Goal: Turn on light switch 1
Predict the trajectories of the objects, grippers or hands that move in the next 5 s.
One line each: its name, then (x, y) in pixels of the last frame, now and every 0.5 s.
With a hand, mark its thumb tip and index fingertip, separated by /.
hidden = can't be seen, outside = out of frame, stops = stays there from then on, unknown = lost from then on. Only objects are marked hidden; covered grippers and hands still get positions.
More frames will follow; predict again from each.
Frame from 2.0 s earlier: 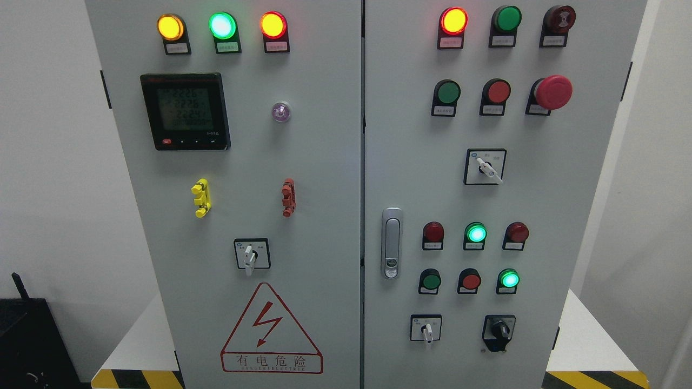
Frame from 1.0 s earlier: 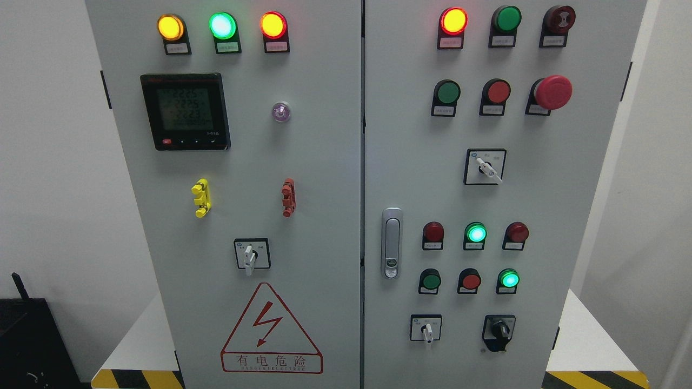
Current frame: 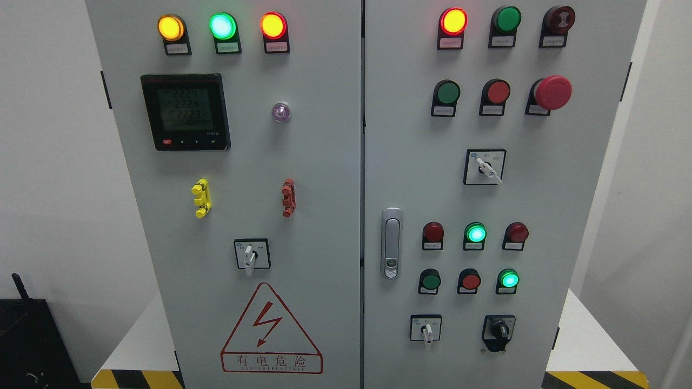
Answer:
grey robot hand: outside outside outside outside outside (219, 371)/(214, 363) (233, 339)/(222, 335) (245, 321)/(231, 320) (253, 308)/(238, 308) (251, 297)/(237, 298) (247, 289)/(232, 291)

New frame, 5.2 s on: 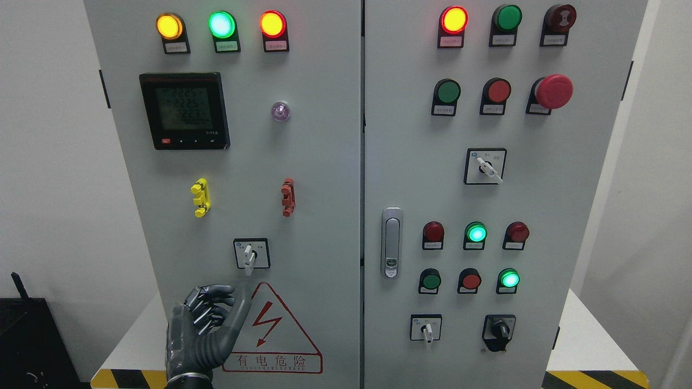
grey robot hand: (247, 286)/(231, 290) (247, 281)/(232, 284) (249, 275)/(235, 278) (252, 271)/(239, 274) (253, 265)/(241, 270) (255, 262)/(242, 268) (256, 260)/(242, 267) (256, 259)/(243, 266) stops

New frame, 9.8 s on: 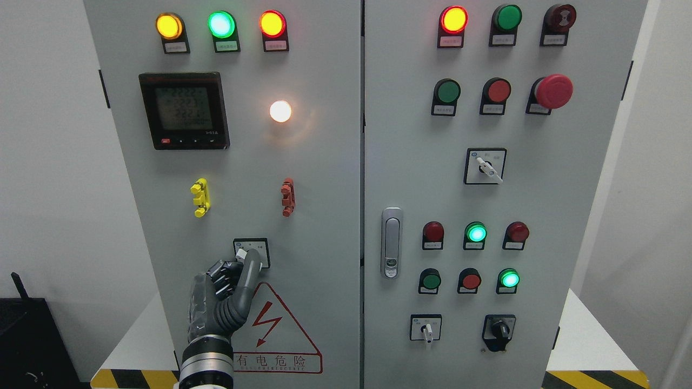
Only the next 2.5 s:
grey robot hand: (253, 251)/(241, 265) (247, 301)/(242, 309) (241, 352)/(243, 353) outside outside outside

